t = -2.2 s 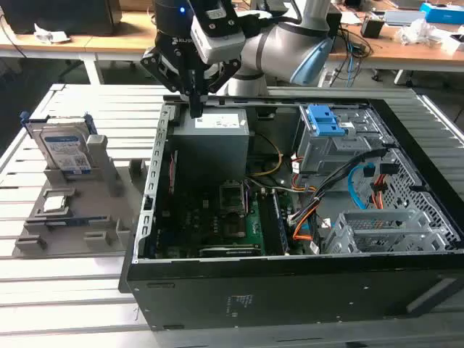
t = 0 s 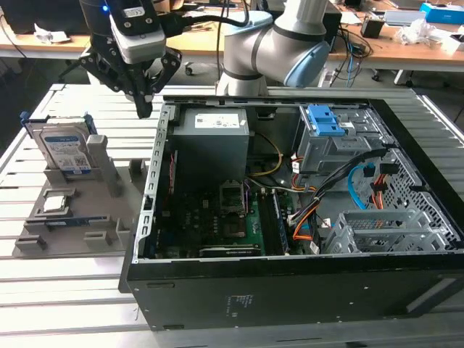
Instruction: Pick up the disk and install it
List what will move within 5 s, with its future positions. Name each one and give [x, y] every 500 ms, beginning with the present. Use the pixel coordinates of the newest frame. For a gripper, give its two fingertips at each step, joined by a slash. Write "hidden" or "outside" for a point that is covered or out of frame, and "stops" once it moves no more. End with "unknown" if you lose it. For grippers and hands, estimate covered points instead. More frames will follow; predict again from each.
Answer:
black two-finger gripper: [141, 118]/[147, 117] [135, 118]/[141, 117] [129, 118]/[135, 117] [123, 118]/[128, 117] [112, 118]/[118, 117] [103, 118]/[109, 117] [95, 118]/[101, 117] [88, 118]/[93, 117] [80, 118]/[86, 117] [73, 118]/[78, 117] [65, 118]/[71, 117]

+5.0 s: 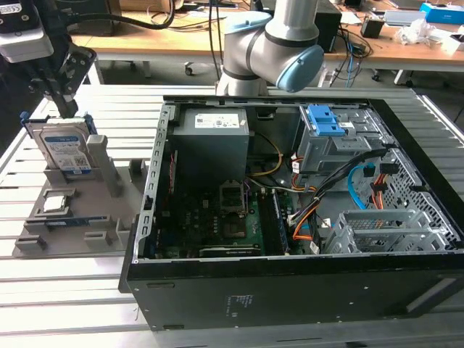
black two-finger gripper: [65, 118]/[71, 117] [59, 118]/[65, 117] [52, 118]/[58, 117] [44, 118]/[50, 117] [34, 117]/[40, 117] [24, 117]/[30, 116] [13, 116]/[19, 116] [6, 115]/[12, 115] [4, 114]/[8, 113] [1, 112]/[5, 112] [0, 111]/[4, 110]

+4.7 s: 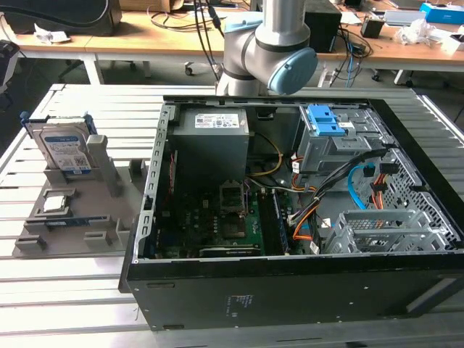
black two-finger gripper: [0, 112]/[4, 111] [0, 111]/[4, 110] [0, 109]/[3, 109] [0, 108]/[3, 107] [0, 107]/[3, 107] [0, 107]/[3, 106] [0, 106]/[3, 105] [0, 105]/[3, 104] stops

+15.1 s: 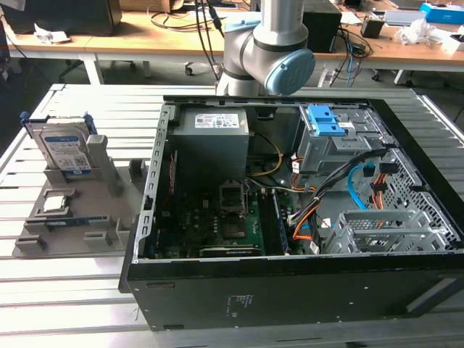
black two-finger gripper: [1, 94]/[5, 93] [3, 94]/[7, 92] [5, 93]/[9, 92] [7, 92]/[11, 91] [10, 91]/[14, 89] [14, 89]/[17, 88] [17, 88]/[21, 86] [20, 87]/[24, 85] [23, 85]/[27, 83] [26, 83]/[30, 81] [28, 81]/[32, 80]

